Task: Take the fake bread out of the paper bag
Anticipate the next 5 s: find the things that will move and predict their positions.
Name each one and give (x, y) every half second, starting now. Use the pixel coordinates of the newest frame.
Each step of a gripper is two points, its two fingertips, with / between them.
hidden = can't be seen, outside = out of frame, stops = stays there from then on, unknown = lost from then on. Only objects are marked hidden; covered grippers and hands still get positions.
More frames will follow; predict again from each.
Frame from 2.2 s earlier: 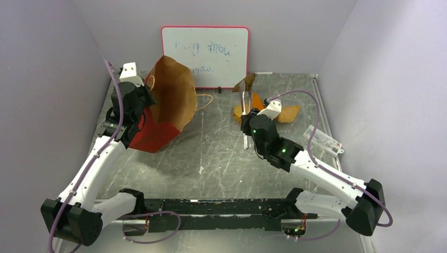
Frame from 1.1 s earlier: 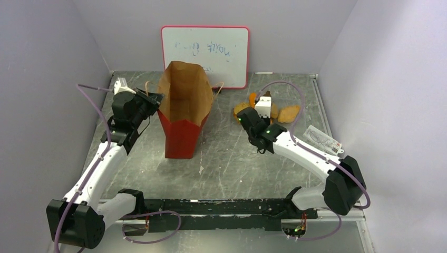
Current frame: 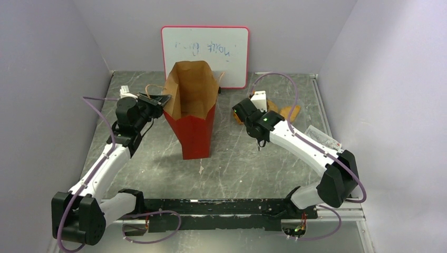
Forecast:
metal tongs: (259, 125) (259, 125) (260, 126) (261, 128) (261, 128) (262, 126) (262, 121) (263, 115) (263, 115) (258, 113) (256, 110)
robot's right gripper: (258, 127)/(264, 127) (257, 127)/(263, 127) (256, 127)/(266, 127) (257, 129)/(267, 130) (257, 130)/(267, 131) (259, 127)/(269, 128) (259, 122)/(269, 124) (259, 116)/(270, 118) (259, 116)/(270, 118) (254, 115)/(264, 116) (252, 112)/(261, 113)

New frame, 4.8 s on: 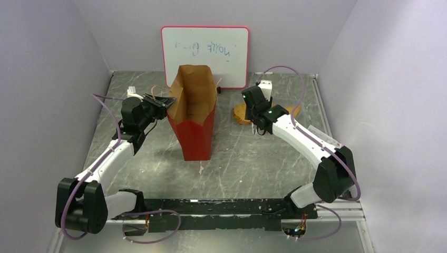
red paper bag: (193, 110) (193, 110) (189, 110) (189, 111) (186, 111) (185, 112) (176, 115) (176, 115) (174, 115) stops
metal tongs: (256, 111) (256, 109) (248, 111) (225, 127) (219, 137) stops
robot's left gripper: (175, 100)/(175, 98) (175, 100)/(175, 99) (170, 101)/(171, 100) (169, 104)/(171, 99) (169, 104)/(173, 97) (167, 107)/(174, 97) (160, 103)/(169, 93) (159, 106)/(168, 96) (154, 107)/(163, 97) stops
robot's right gripper: (252, 113)/(262, 114) (252, 111)/(261, 112) (240, 112)/(250, 112) (220, 131)/(229, 129) (219, 138)/(227, 137) (215, 139)/(224, 138) (213, 142)/(223, 141) (211, 139)/(225, 138) (212, 126)/(226, 128) (201, 117)/(216, 119) (186, 119)/(201, 120)

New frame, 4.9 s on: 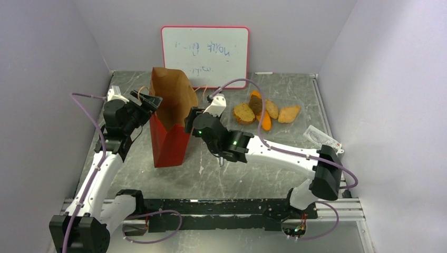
red paper bag: (172, 115) (170, 116) (170, 115) (172, 113) (177, 113) (178, 110) (173, 110) (173, 106) (172, 102) (172, 100) (170, 98)
robot's left gripper: (152, 109)/(161, 99) (151, 109)/(159, 98) (155, 109)/(162, 97) (154, 104)/(164, 95) (153, 114)/(164, 105) (152, 115)/(164, 108) (149, 115)/(161, 108) (151, 121)/(162, 113) (153, 119)/(162, 110) (170, 120)/(170, 110) (174, 122)/(171, 114)
robot's right gripper: (186, 119)/(202, 120) (192, 114)/(196, 114) (192, 118)/(195, 118) (190, 115)/(193, 115) (191, 114)/(193, 114) (189, 110)/(191, 110) (189, 106)/(191, 106) (186, 97)/(189, 97) stops

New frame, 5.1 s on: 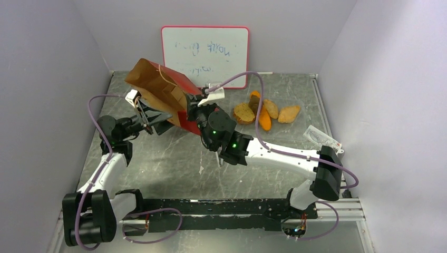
red paper bag: (170, 97) (166, 90) (172, 84) (172, 87) (175, 96) (179, 107) stops
robot's left gripper: (176, 123)/(173, 116) (184, 127)/(180, 123) (172, 105)/(173, 105) (142, 105)/(149, 100) (131, 117)/(135, 110) (138, 116)/(143, 109) (146, 109)/(151, 104) (146, 108)/(151, 102) (136, 109)/(143, 101) (129, 112)/(140, 100) (126, 112)/(141, 101)
robot's right gripper: (186, 94)/(188, 94) (182, 86)/(184, 85) (195, 75)/(197, 75) (194, 77)/(195, 77) (193, 92)/(194, 92) (197, 106)/(198, 107) (190, 108)/(197, 113) (187, 110)/(199, 115) (184, 109)/(204, 110) (234, 105)/(260, 109) (293, 101)/(312, 112)

